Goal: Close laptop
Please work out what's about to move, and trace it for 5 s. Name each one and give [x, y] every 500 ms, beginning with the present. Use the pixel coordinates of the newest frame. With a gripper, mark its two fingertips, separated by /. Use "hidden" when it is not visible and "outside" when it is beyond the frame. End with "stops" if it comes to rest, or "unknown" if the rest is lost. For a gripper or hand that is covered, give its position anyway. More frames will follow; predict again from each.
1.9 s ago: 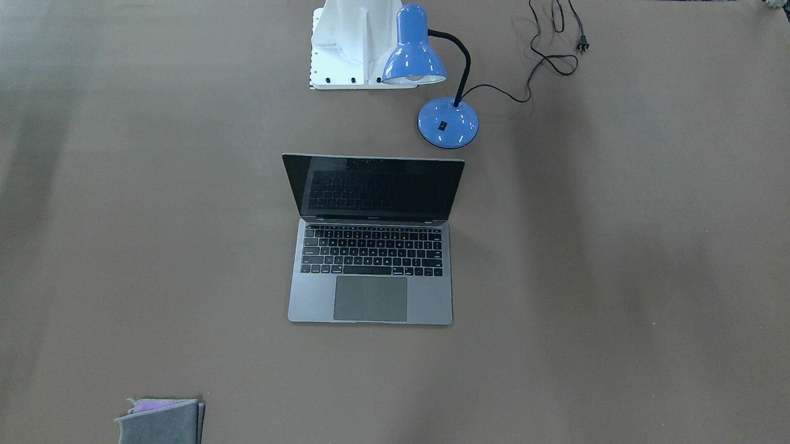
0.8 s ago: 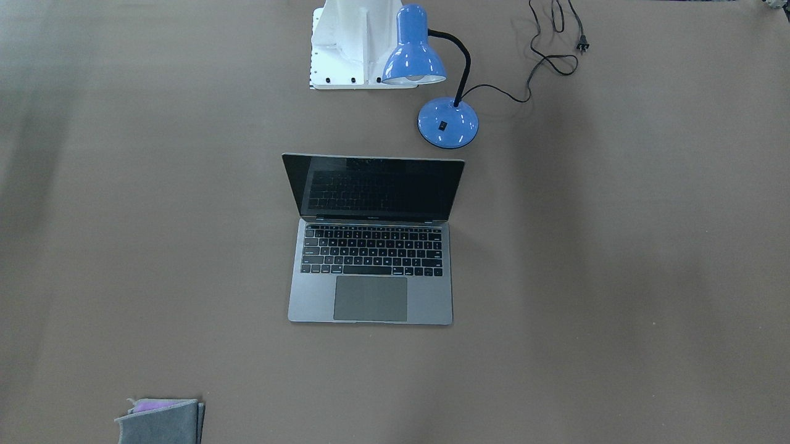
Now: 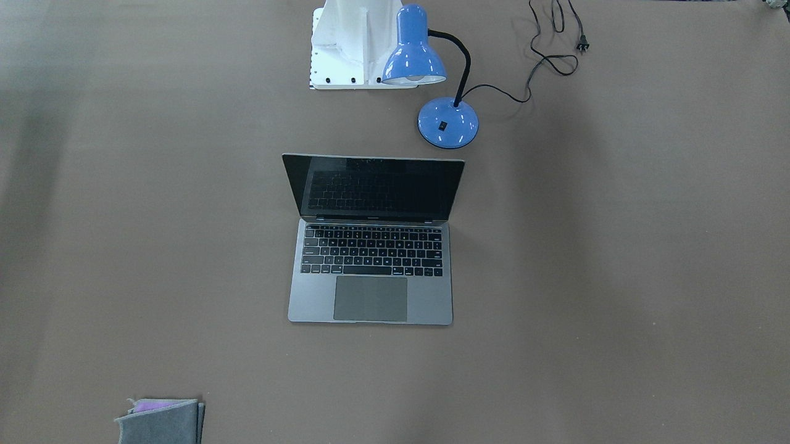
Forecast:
robot's left gripper: outside outside outside/[789, 149] [737, 174]/[698, 149] [639, 166]/[606, 141] [536, 159]/[509, 137] [484, 133]/[484, 133] [458, 125]/[458, 125] [440, 129]/[440, 129] [435, 137]/[435, 137] [438, 152]/[438, 152]
robot's right gripper: outside outside outside [49, 162]/[11, 177] [152, 135]/[124, 146] [196, 100]/[181, 107] [231, 98]/[231, 98] [287, 106]/[287, 106] [306, 118]/[306, 118] [302, 134]/[302, 134] [300, 145]/[300, 145]

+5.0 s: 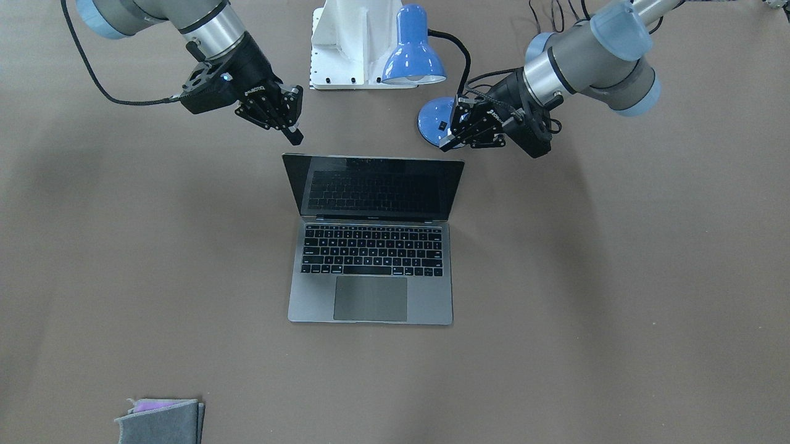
gray laptop: [373, 239] [372, 247] [372, 255] [372, 264] [372, 266] stops
robot's left gripper: [438, 152]/[438, 152] [437, 163]/[437, 163] [440, 182]/[440, 182] [446, 207]/[446, 207] [452, 237]/[452, 237] [449, 276]/[449, 276] [449, 294]/[449, 294] [444, 287]/[444, 287] [467, 266]/[464, 266] [599, 256]/[559, 243] [716, 239]/[664, 222]
robot's right gripper: [300, 144]/[300, 144] [299, 152]/[299, 152] [298, 167]/[298, 167] [297, 195]/[297, 195] [297, 241]/[297, 241] [294, 272]/[294, 272] [293, 280]/[293, 280] [295, 276]/[295, 276] [259, 279]/[256, 279] [179, 281]/[144, 280] [48, 259]/outside

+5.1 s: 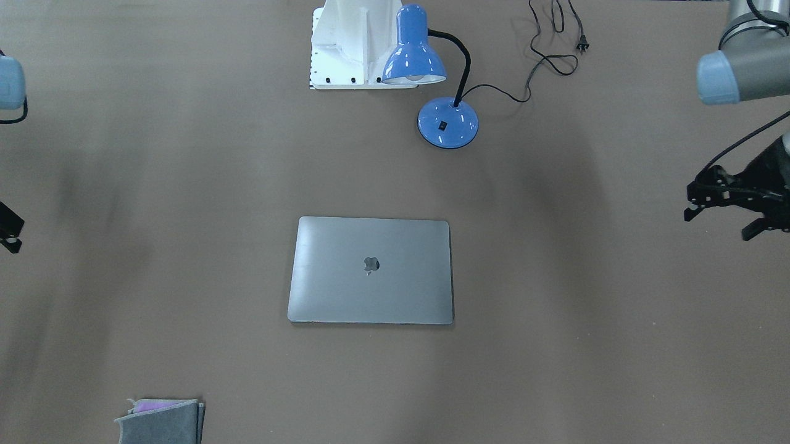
robot's left gripper: [741, 236]/[687, 218] outside/[779, 190] outside outside outside outside outside stops
robot's right gripper: [18, 250]/outside outside outside outside outside outside outside stops

